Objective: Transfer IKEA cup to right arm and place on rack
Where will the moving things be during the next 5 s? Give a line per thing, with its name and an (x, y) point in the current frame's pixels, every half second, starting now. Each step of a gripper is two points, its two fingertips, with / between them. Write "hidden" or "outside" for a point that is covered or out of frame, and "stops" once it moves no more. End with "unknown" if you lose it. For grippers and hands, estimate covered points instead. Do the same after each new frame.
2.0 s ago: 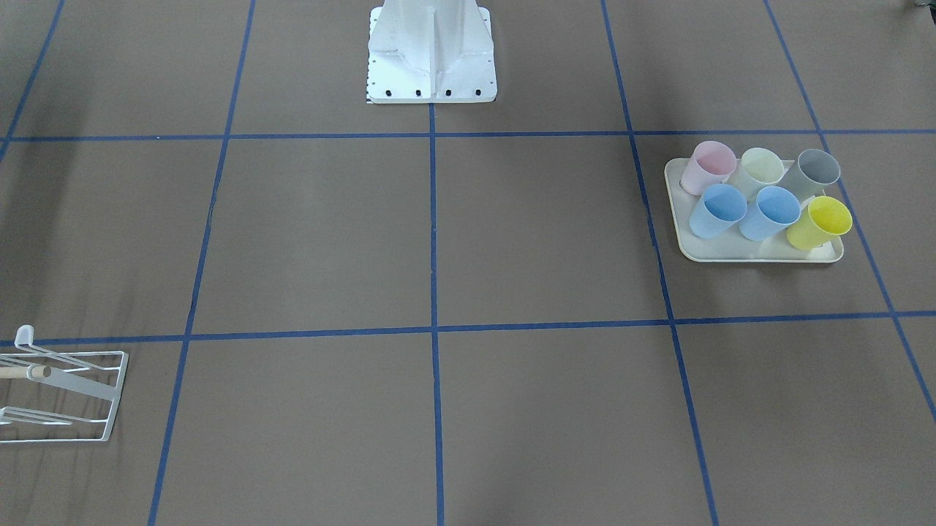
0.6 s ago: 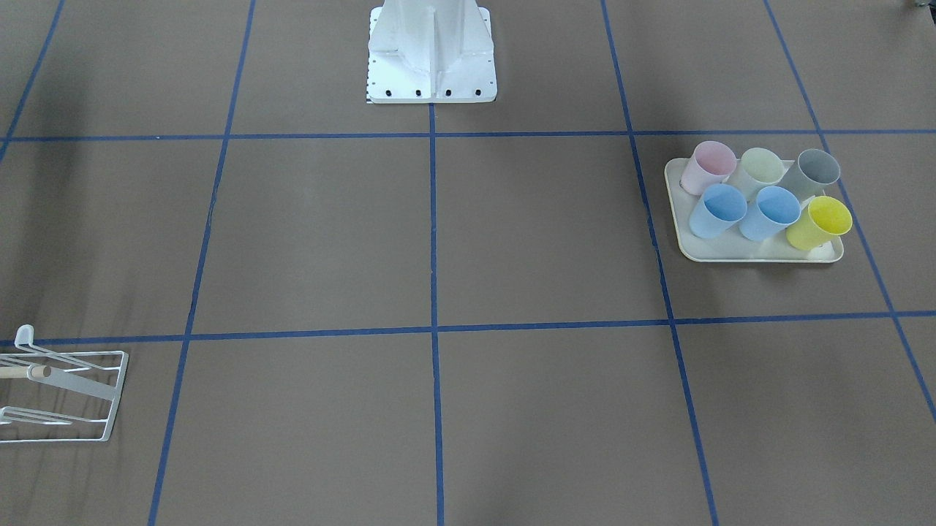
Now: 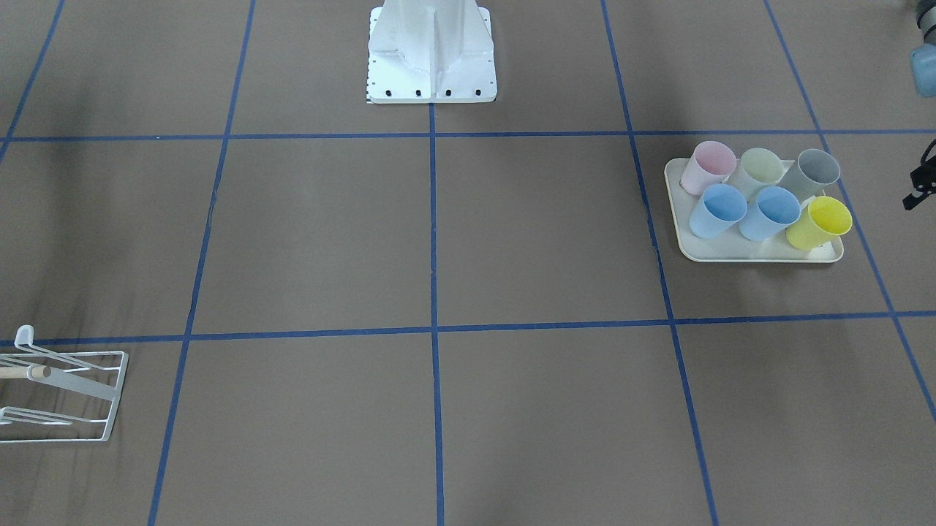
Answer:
yellow cup: (819, 222) (819, 222) (819, 222) (818, 221) (822, 222) (834, 230) (845, 239) (823, 241) (796, 242) (735, 220) (671, 195)
robot's left gripper: outside/(911, 207) (913, 220)/(863, 210) (885, 219)/(840, 210) (861, 219)/(839, 215) (848, 218)/(847, 218) (860, 225)/(859, 225) (882, 233)/(881, 233) (859, 243)/(858, 242) (829, 233)/(828, 233) (776, 215)/(775, 215) (684, 195)/(683, 195)
robot's right gripper: outside outside outside outside outside outside (3, 181)/outside (70, 212)/(9, 249) (166, 229)/(106, 278) (291, 229)/(235, 279) (397, 193)/(357, 240)

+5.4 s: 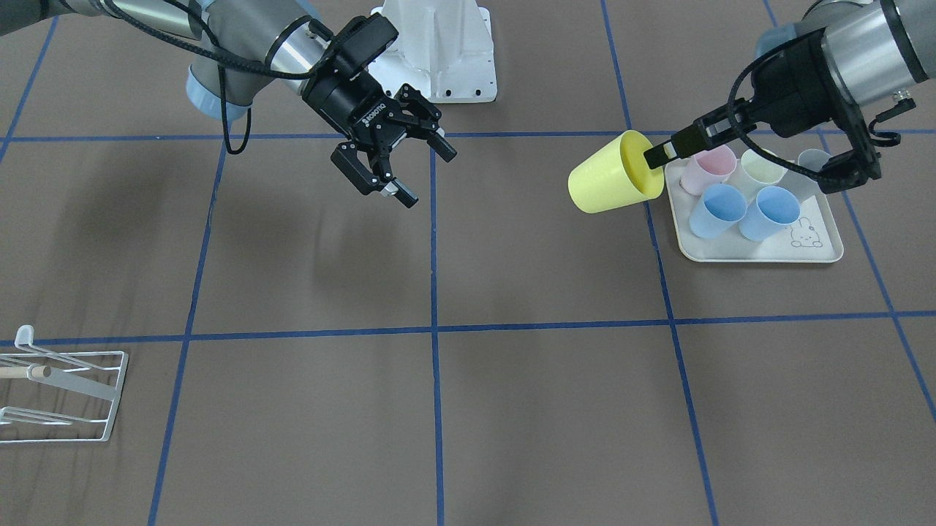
yellow cup: (616, 174) (562, 149) (510, 126) (506, 125) (501, 124) (499, 125) (498, 125) (490, 132) (460, 150) (353, 197) (246, 245)
robot's left gripper: (647, 161)/(646, 161) (597, 130)/(596, 130) (543, 116)/(542, 117) (534, 116)/(534, 116) (533, 115)/(532, 116) (532, 115)/(531, 115) (532, 115)/(531, 115) (546, 106)/(520, 107) (599, 118)/(559, 116) (680, 176)/(644, 168) (762, 220)/(721, 208)
robot's right gripper: (452, 160)/(417, 202) (500, 142)/(464, 181) (509, 138)/(473, 177) (510, 135)/(474, 174) (510, 135)/(474, 173) (511, 137)/(479, 169) (508, 145)/(483, 167) (501, 151)/(475, 173) (483, 165)/(456, 185) (424, 208)/(391, 226) (305, 254)/(268, 282)

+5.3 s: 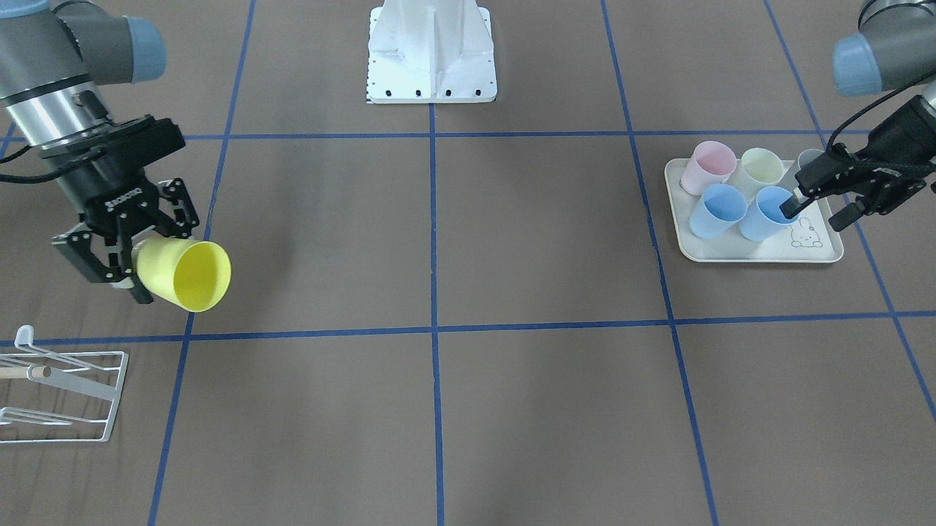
robot's left gripper: (825, 227)/(780, 214) (852, 223)/(804, 210) stops
robot's right gripper: (200, 270)/(159, 300) (56, 290)/(19, 316) outside outside outside outside outside outside outside stops

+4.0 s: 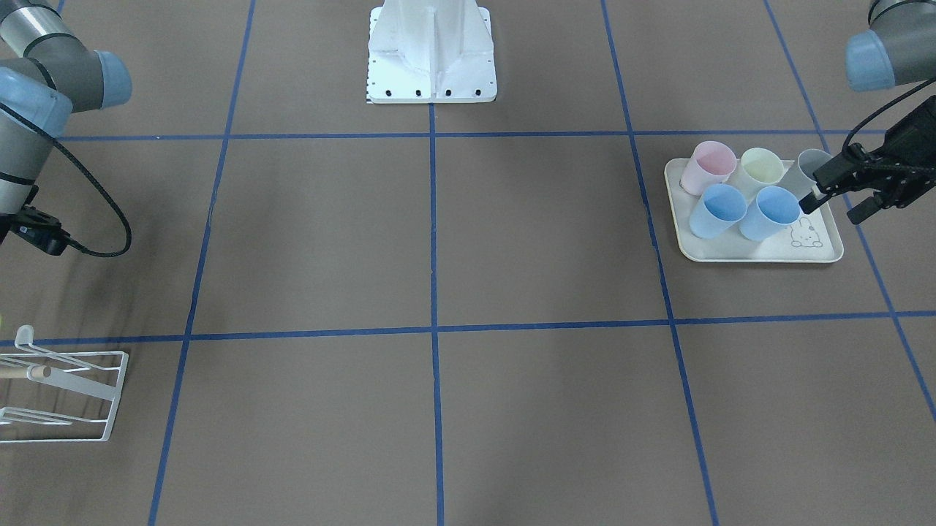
robot's left gripper: (850, 220)/(804, 210) (849, 220)/(803, 210) (849, 220)/(803, 210) (849, 220)/(803, 210) (849, 221)/(803, 210) (852, 223)/(805, 212) (860, 224)/(810, 212) (875, 213)/(821, 200) (846, 201)/(796, 189) (826, 207)/(778, 198) (808, 210)/(786, 207)
robot's right gripper: outside outside outside outside outside outside (14, 279)/outside (83, 243)/(9, 278) (124, 217)/(54, 252) stops

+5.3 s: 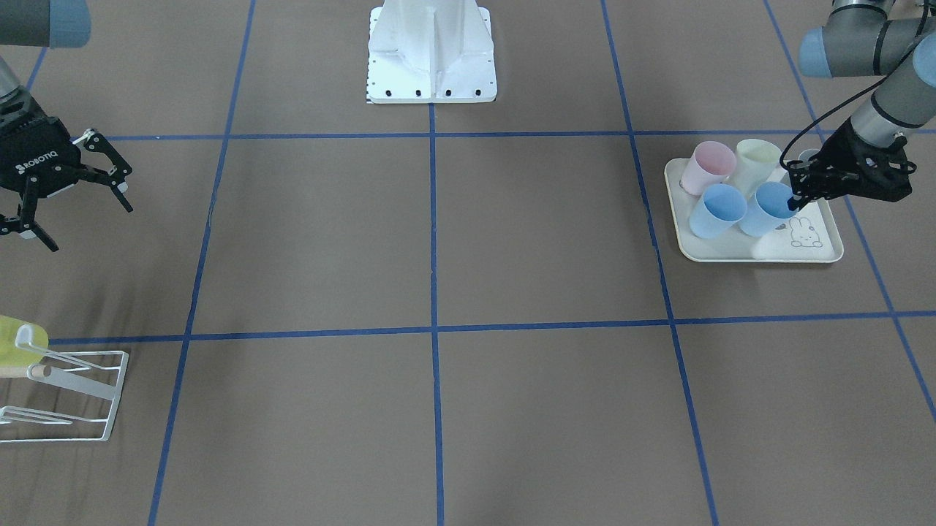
light blue cup: (768, 209) (789, 217) (779, 211) (756, 197) (699, 160) (637, 128) (574, 106) (528, 112) (514, 106) (501, 99) (487, 92)
robot's left gripper: (795, 208)/(794, 208) (814, 212)/(813, 212) (842, 214)/(841, 214) (788, 190)/(787, 190) (726, 147)/(725, 147) (670, 118)/(669, 118) (605, 96)/(604, 96) (559, 102)/(559, 102) (539, 95)/(538, 96) (529, 88)/(529, 88) (520, 84)/(519, 84)
robot's right gripper: (128, 212)/(60, 248) (139, 210)/(73, 248) (173, 213)/(110, 255) (246, 205)/(189, 254) (302, 186)/(256, 237) (385, 155)/(353, 205) (456, 125)/(426, 171) (480, 102)/(450, 146) stops

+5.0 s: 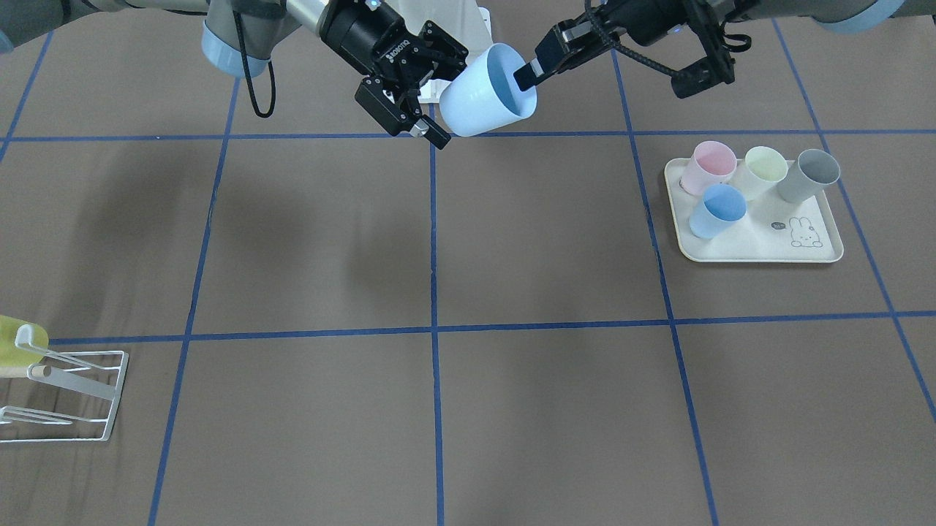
light blue cup: (487, 92) (482, 91) (480, 91) (478, 90) (475, 89) (473, 88) (471, 88) (470, 89) (467, 93) (462, 100) (444, 137)
robot's left gripper: (520, 84)/(519, 84) (515, 83)/(514, 83) (513, 83)/(513, 83) (511, 82)/(510, 82) (507, 80)/(507, 80) (505, 80)/(504, 80) (504, 80)/(503, 80) (504, 81)/(503, 81) (506, 75)/(490, 76) (533, 65)/(491, 65) (570, 88)/(526, 78)
robot's right gripper: (482, 100)/(448, 141) (482, 99)/(448, 140) (481, 100)/(449, 137) (480, 102)/(452, 136) (480, 111)/(456, 137) (479, 113)/(455, 138) (478, 114)/(453, 140) (477, 115)/(453, 140) (473, 122)/(450, 143) (467, 129)/(443, 150) (449, 160)/(421, 183)

